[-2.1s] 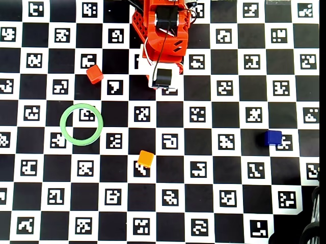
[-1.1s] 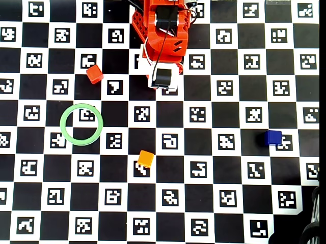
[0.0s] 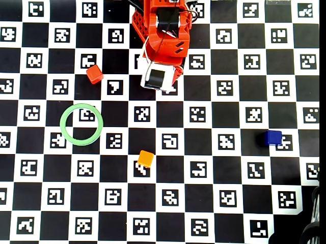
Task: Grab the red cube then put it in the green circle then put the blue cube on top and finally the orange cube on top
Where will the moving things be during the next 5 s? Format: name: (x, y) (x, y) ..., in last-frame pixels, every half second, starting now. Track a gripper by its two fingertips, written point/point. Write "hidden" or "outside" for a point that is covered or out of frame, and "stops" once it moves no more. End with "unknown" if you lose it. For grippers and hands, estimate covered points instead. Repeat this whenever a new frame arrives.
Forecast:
red robot gripper: (161, 74)/(161, 71) (163, 80)/(160, 75) (129, 75)/(128, 66) (116, 82)/(115, 64) (103, 89)/(103, 62) (92, 95)/(93, 61) (91, 96)/(93, 62) (90, 97)/(92, 63) (91, 98)/(92, 64) (95, 99)/(92, 65) (100, 99)/(92, 66)

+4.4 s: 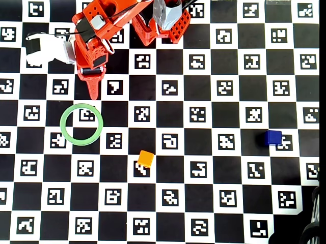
red robot gripper: (94, 99)/(92, 65) (99, 99)/(92, 66) (102, 98)/(91, 66) (105, 97)/(91, 66) (107, 95)/(91, 66) (105, 88)/(91, 66) (103, 81)/(93, 66) (97, 80)/(91, 65) (88, 90)/(85, 74) (80, 106)/(79, 90) (77, 116)/(77, 100)

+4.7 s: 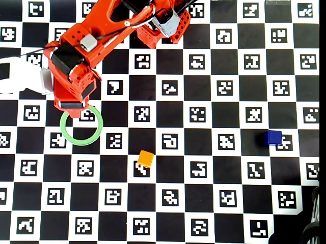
red robot gripper: (76, 112)/(77, 96) (78, 119)/(78, 103) (79, 126)/(79, 110) (80, 130)/(80, 114) (79, 131)/(79, 115) (79, 131)/(79, 115) (79, 131)/(79, 115) (80, 135)/(79, 115) (80, 148)/(79, 115) (80, 149)/(79, 115) (80, 145)/(79, 111)

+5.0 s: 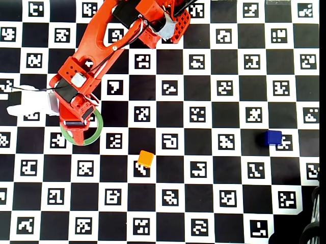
red robot gripper: (80, 145)/(79, 111) (89, 141)/(88, 107) (97, 137)/(97, 103) (142, 142)/(143, 106) (197, 149)/(197, 112) (240, 148)/(238, 112) (279, 145)/(276, 112) (283, 152)/(282, 120) (280, 159)/(279, 128) (277, 160)/(277, 129) (274, 160)/(274, 129)

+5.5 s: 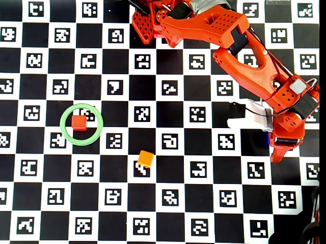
blue cube: (274, 138) (274, 138) (274, 138) (273, 136) (272, 135) (262, 134) (223, 131) hidden hidden hidden hidden
red robot gripper: (275, 162)/(274, 129) (278, 163)/(274, 129) (278, 163)/(274, 129) (274, 144)/(273, 128) (274, 143)/(273, 128) (263, 142)/(262, 126) (226, 139)/(224, 122) (170, 135)/(170, 118) (124, 125)/(125, 108) (95, 119)/(95, 102) (79, 119)/(79, 102)

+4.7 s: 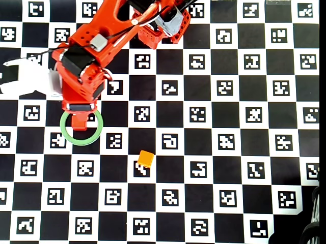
red robot gripper: (84, 117)/(84, 100) (76, 120)/(77, 104) (71, 123)/(71, 107) (71, 126)/(72, 109) (75, 129)/(76, 113) (78, 129)/(79, 113) (78, 127)/(79, 111) (77, 124)/(78, 108) (74, 127)/(75, 110) (76, 128)/(77, 112) (78, 129)/(79, 113)

